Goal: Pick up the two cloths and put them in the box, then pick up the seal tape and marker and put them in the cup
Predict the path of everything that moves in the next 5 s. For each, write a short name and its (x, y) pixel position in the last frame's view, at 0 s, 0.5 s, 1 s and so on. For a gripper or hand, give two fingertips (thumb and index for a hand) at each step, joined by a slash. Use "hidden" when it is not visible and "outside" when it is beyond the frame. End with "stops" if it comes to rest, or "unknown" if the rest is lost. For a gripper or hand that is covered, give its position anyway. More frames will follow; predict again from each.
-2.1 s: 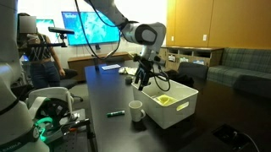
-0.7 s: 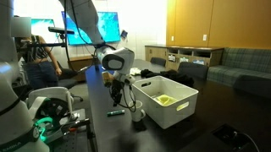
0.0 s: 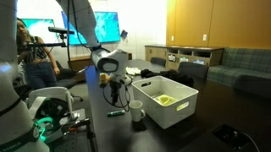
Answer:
hand on the left: (26, 46)/(28, 48) (28, 51)/(31, 53) (28, 51)/(31, 53) (28, 51)/(31, 53) (28, 51)/(31, 53) (29, 51)/(32, 53) stops
gripper: (113, 105)/(112, 97) (112, 105)/(111, 97) (107, 106)/(107, 99) (105, 108)/(106, 102) (108, 109)/(109, 102) (114, 111)/(115, 104) (120, 113)/(120, 106) (120, 114)/(119, 106) (119, 113)/(117, 106) (119, 114)/(117, 107) (119, 116)/(117, 109)

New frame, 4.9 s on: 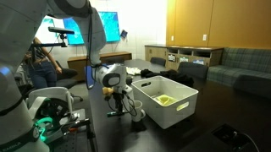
green marker: (116, 114) (116, 114) (116, 114) (115, 113) (115, 113) (114, 110) (116, 104) (121, 101) (126, 98) (131, 98) (136, 97)
hand on the left: (29, 53)/(32, 55) (29, 53)/(32, 55) (29, 53)/(32, 55) (29, 52)/(32, 54) (30, 50)/(33, 52) (30, 44)/(33, 46) (29, 39)/(32, 41) stops
gripper: (119, 116)/(117, 108) (119, 116)/(117, 110) (119, 115)/(117, 110) (119, 115)/(117, 111) (118, 114)/(117, 112) (118, 111)/(117, 109) (118, 103)/(117, 102) (123, 100)/(123, 98) (130, 98)/(129, 97) (135, 98)/(134, 96) (140, 97)/(140, 95)

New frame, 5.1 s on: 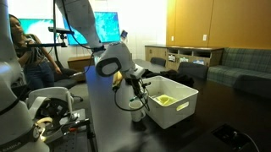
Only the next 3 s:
green marker: (137, 97) (141, 100) (138, 102) (134, 104) (134, 105) stops
hand on the left: (29, 40)/(33, 42) (31, 40)/(34, 43) (30, 41)/(33, 43) (27, 39)/(30, 41) (26, 36)/(29, 39) (33, 28)/(37, 31) (36, 28)/(41, 27)
gripper: (141, 98)/(140, 95) (145, 101)/(145, 99) (142, 101)/(142, 99) (136, 103)/(137, 101) (133, 101)/(136, 95) (121, 105)/(127, 96) (114, 116)/(119, 107)

